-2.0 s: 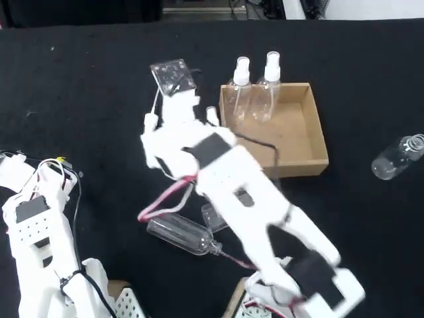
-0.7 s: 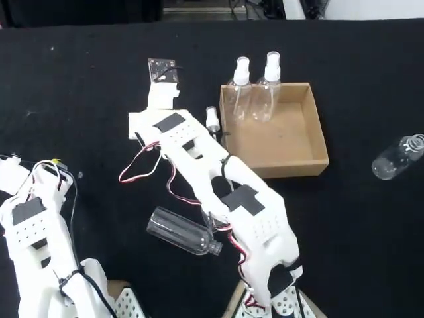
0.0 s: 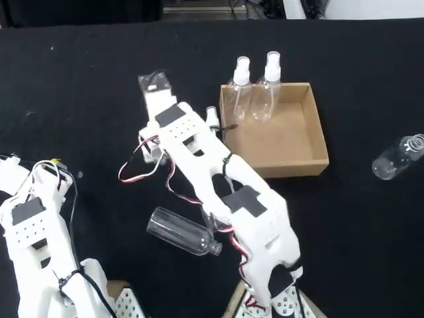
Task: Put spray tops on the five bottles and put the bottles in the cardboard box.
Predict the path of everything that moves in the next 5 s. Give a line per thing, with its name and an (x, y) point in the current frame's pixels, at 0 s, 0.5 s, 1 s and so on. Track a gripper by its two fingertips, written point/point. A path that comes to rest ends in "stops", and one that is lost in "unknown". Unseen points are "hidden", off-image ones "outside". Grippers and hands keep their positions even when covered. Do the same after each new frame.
white spray top with tube: hidden hidden (229, 182) (322, 235) (331, 232) (332, 228) (333, 226) (333, 225) (333, 226) (332, 228) (332, 231)
left gripper: (52, 164)/(58, 161) (52, 164)/(58, 161) (52, 164)/(58, 161) (52, 164)/(58, 161) (54, 163)/(61, 160) (83, 166)/(89, 165) (118, 172)/(124, 172) (152, 177)/(159, 179) (158, 181)/(165, 183) (164, 185)/(170, 188) (169, 189)/(175, 191)
right gripper: (144, 134)/(157, 129) (186, 167)/(196, 159) (255, 206)/(263, 194) (354, 254)/(359, 241) (355, 257)/(363, 246) (350, 253)/(359, 243) (347, 251)/(356, 242) (343, 249)/(354, 241) (346, 249)/(355, 240) (349, 249)/(357, 238) (353, 248)/(359, 236)

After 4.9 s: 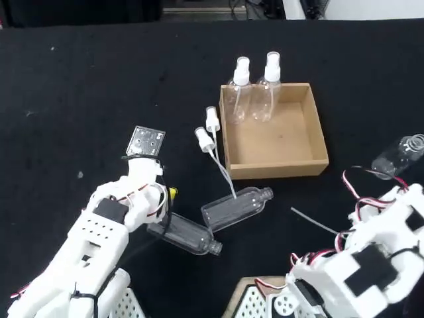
right gripper: (351, 248)/(358, 237) (359, 244)/(362, 232) (368, 237)/(364, 225) (365, 222)/(357, 213) (363, 214)/(353, 206) (363, 214)/(353, 206) (383, 197)/(372, 191) (401, 177)/(389, 171) (408, 164)/(398, 157) (416, 150)/(406, 142) (416, 151)/(406, 142)

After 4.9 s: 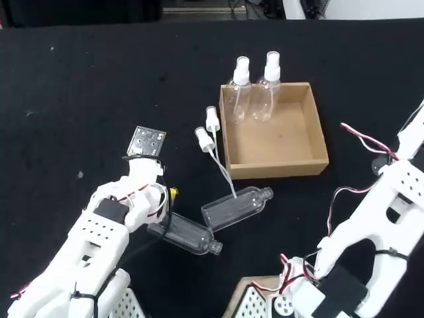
right gripper: (416, 150)/(406, 142) (416, 152)/(406, 144) (416, 149)/(406, 140) (414, 147)/(404, 139) (414, 148)/(404, 139) (414, 148)/(404, 139) (415, 149)/(404, 140) (418, 150)/(403, 137) (417, 153)/(398, 136) (410, 160)/(387, 141) (407, 160)/(384, 140)

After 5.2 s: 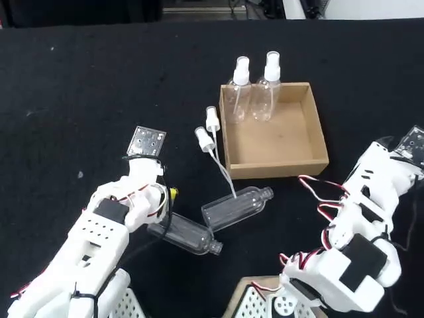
white spray top with tube: hidden hidden hidden (407, 134) (412, 139) (389, 101) (341, 81) (323, 83) (314, 87) (312, 85) (309, 84)
clear plastic bottle: hidden hidden hidden (388, 152) (394, 157) (370, 120) (322, 101) (307, 102) (301, 106) (299, 104) (297, 102)
left gripper: (170, 189)/(176, 191) (170, 189)/(176, 191) (170, 189)/(176, 191) (170, 189)/(176, 191) (170, 189)/(176, 191) (170, 189)/(176, 191) (170, 189)/(176, 191) (163, 186)/(169, 188) (154, 182)/(160, 184) stops
right gripper: (407, 159)/(384, 139) (409, 157)/(388, 137) (406, 155)/(389, 137) (405, 152)/(389, 133) (415, 150)/(400, 131) (385, 117)/(366, 100) (337, 96)/(316, 80) (322, 95)/(300, 81) (315, 98)/(293, 86) (313, 95)/(291, 83) (310, 93)/(289, 82)

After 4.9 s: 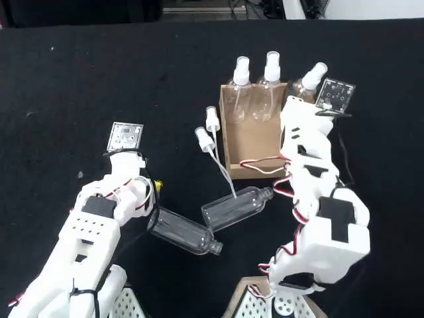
right gripper: (311, 93)/(290, 82) (309, 91)/(289, 80) (311, 91)/(289, 79) (312, 91)/(283, 82) (310, 95)/(280, 86) (310, 100)/(278, 92) (310, 101)/(279, 93) (316, 108)/(287, 98) (325, 118)/(298, 107) (344, 123)/(321, 107) (344, 123)/(321, 107)

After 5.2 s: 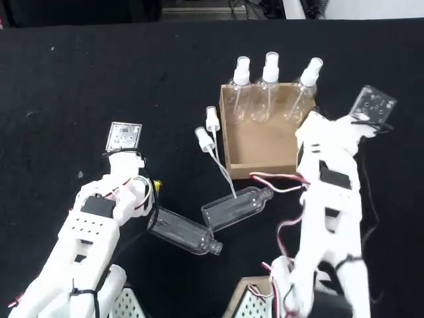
clear plastic bottle: (184, 232) (184, 232) (184, 232) (184, 232) (184, 232) (185, 224) (187, 210) (218, 195) (324, 200) (391, 215) (391, 205)
left gripper: (153, 182)/(160, 184) (154, 182)/(161, 184) (121, 178)/(128, 178) (90, 176)/(97, 174) (59, 179)/(66, 176) (46, 182)/(52, 179) (45, 182)/(51, 179) (44, 183)/(50, 180) (47, 181)/(53, 178) (51, 180)/(57, 176) (51, 180)/(57, 176)
right gripper: (339, 123)/(315, 108) (323, 127)/(299, 115) (267, 153)/(281, 143) (211, 201)/(235, 183) (183, 239)/(199, 212) (180, 238)/(195, 212) (182, 223)/(198, 199) (210, 204)/(229, 186) (312, 197)/(336, 199) (380, 206)/(402, 220) (380, 197)/(401, 211)

